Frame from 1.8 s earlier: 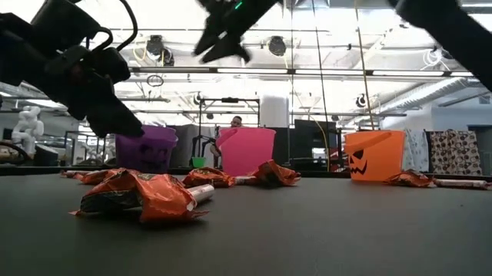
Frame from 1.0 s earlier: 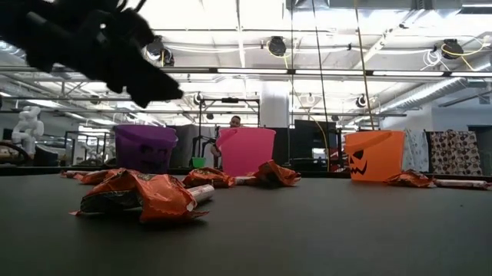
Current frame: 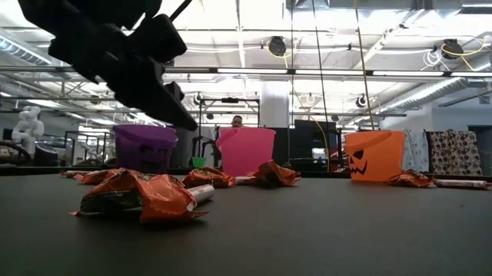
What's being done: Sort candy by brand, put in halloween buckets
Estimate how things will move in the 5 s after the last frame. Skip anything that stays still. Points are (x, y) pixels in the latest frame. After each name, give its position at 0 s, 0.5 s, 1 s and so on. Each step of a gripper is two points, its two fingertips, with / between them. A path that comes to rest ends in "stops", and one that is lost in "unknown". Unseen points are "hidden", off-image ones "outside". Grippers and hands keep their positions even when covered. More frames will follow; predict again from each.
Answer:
white candy roll: hidden hidden hidden hidden hidden hidden hidden (437, 187) (283, 149) (188, 74) (172, 96)
left gripper: (196, 127)/(192, 124) (168, 142)/(172, 139) (172, 142)/(176, 139) (172, 142)/(176, 139) (172, 142)/(176, 139) (172, 143)/(175, 140) (164, 148)/(169, 145) (142, 160)/(149, 157) (105, 178)/(115, 173) (101, 177)/(108, 173) (111, 173)/(118, 168)
right gripper: outside outside outside outside outside outside outside (395, 182)/(410, 182) (244, 132)/(253, 135) (177, 57)/(183, 61) (161, 74)/(168, 79)

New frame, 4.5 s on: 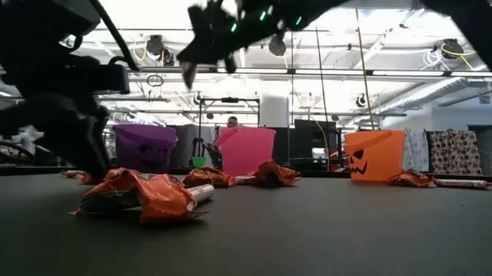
white candy roll: (188, 74) (172, 96) (155, 119) hidden hidden hidden hidden hidden hidden hidden hidden
orange candy packet: (208, 178) (208, 178) (208, 178) (208, 178) (208, 178) (208, 178) (208, 178) (208, 178) (210, 178) (212, 179) (213, 166)
left gripper: (101, 177)/(108, 173) (111, 173)/(118, 168) (121, 169)/(128, 163) (124, 166)/(130, 161) (128, 162)/(135, 155) (137, 156)/(144, 150) (170, 123)/(175, 118) (199, 126)/(204, 126) (208, 160)/(216, 161) (209, 176)/(215, 172) (211, 161)/(216, 158)
right gripper: (177, 57)/(183, 61) (161, 74)/(168, 79) (146, 90)/(153, 97) (154, 84)/(164, 94) (207, 67)/(218, 75) (279, 76)/(286, 79) (376, 109)/(385, 117) (409, 111)/(422, 122) (395, 98)/(408, 107) (388, 95)/(400, 103) (373, 88)/(382, 95)

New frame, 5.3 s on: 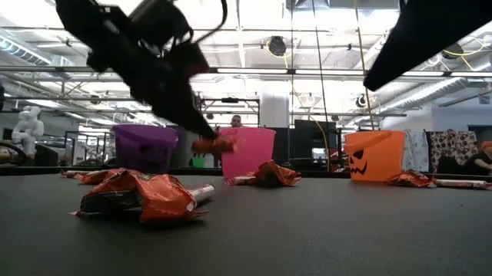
orange candy packet: (214, 145) (227, 92) (239, 107) hidden hidden hidden hidden hidden hidden hidden hidden
orange candy packet: (98, 177) (98, 177) (98, 177) (98, 177) (98, 177) (98, 177) (98, 177) (98, 177) (154, 142) (224, 98) hidden
left gripper: (211, 140)/(217, 136) (223, 89)/(228, 85) (236, 104)/(240, 102) (198, 119)/(205, 117) (148, 129)/(158, 128) (117, 141)/(129, 140) (114, 156)/(128, 154) (111, 170)/(127, 169) (164, 135)/(176, 134) (231, 88)/(238, 86) (246, 88)/(252, 86)
right gripper: (364, 82)/(372, 90) (335, 78)/(342, 85) (325, 82)/(332, 88) (330, 82)/(337, 89) (337, 79)/(344, 87) (340, 77)/(348, 87) (339, 77)/(347, 88) (338, 77)/(346, 89) (337, 76)/(345, 89) (336, 75)/(343, 88) (330, 75)/(337, 86)

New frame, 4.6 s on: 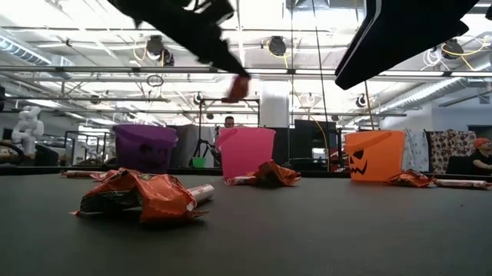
orange candy packet: (139, 196) (139, 196) (139, 196) (139, 196) (139, 196) (140, 196) (131, 197) (150, 174) (192, 136) (233, 97) (238, 98)
white candy roll: (189, 197) (189, 197) (189, 197) (189, 197) (189, 197) (191, 197) (184, 197) (178, 197) (175, 197) stops
left gripper: (244, 78)/(250, 77) (247, 90)/(252, 89) (249, 102)/(254, 100) (182, 90)/(202, 74) (145, 76)/(167, 35) (99, 146)/(152, 148) (103, 180)/(148, 175) (125, 161)/(160, 156) (173, 127)/(194, 123) (222, 93)/(229, 89) (232, 97)/(237, 94)
right gripper: (336, 75)/(343, 88) (328, 75)/(335, 86) (321, 75)/(327, 84) (314, 72)/(321, 79) (311, 72)/(319, 80) (309, 69)/(317, 77) (308, 69)/(316, 77) (305, 70)/(312, 78) (299, 72)/(306, 79) (293, 73)/(300, 81) (271, 77)/(277, 84)

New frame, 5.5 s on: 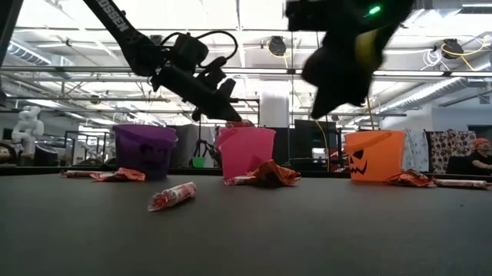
orange candy packet: (275, 174) (275, 174) (275, 174) (275, 174) (275, 174) (275, 174) (278, 171) (281, 107) (247, 119) hidden hidden
left gripper: (238, 122)/(242, 120) (234, 123)/(239, 117) (239, 118)/(244, 113) (247, 142)/(253, 136) (257, 175)/(260, 156) (265, 185)/(274, 174) (267, 172)/(271, 168) (268, 105)/(272, 100) (239, 117)/(243, 114) (230, 124)/(234, 122) (238, 106)/(243, 103)
right gripper: (311, 115)/(317, 118) (362, 100)/(369, 108) (381, 83)/(386, 103) (380, 82)/(385, 102) (379, 83)/(384, 102) (378, 83)/(384, 102) (378, 83)/(384, 102) (377, 82)/(381, 101) (360, 79)/(361, 97) (344, 86)/(344, 100) (344, 86)/(344, 101)

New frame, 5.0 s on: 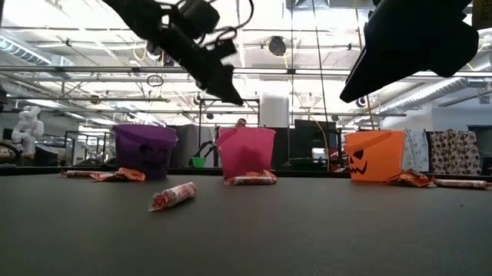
orange candy packet: hidden hidden hidden hidden hidden hidden hidden hidden hidden (408, 60) (375, 67)
left gripper: (238, 106)/(243, 103) (200, 65)/(204, 61) (155, 83)/(178, 60) (152, 91)/(175, 55) (157, 90)/(179, 49) (160, 85)/(184, 43) (161, 83)/(184, 39) (167, 83)/(187, 37) (251, 66)/(271, 48) (354, 20)/(357, 38) (386, 15)/(377, 23)
right gripper: (344, 86)/(344, 101) (355, 100)/(357, 114) outside outside outside outside outside outside outside (450, 8)/(456, 20) (402, 15)/(408, 32)

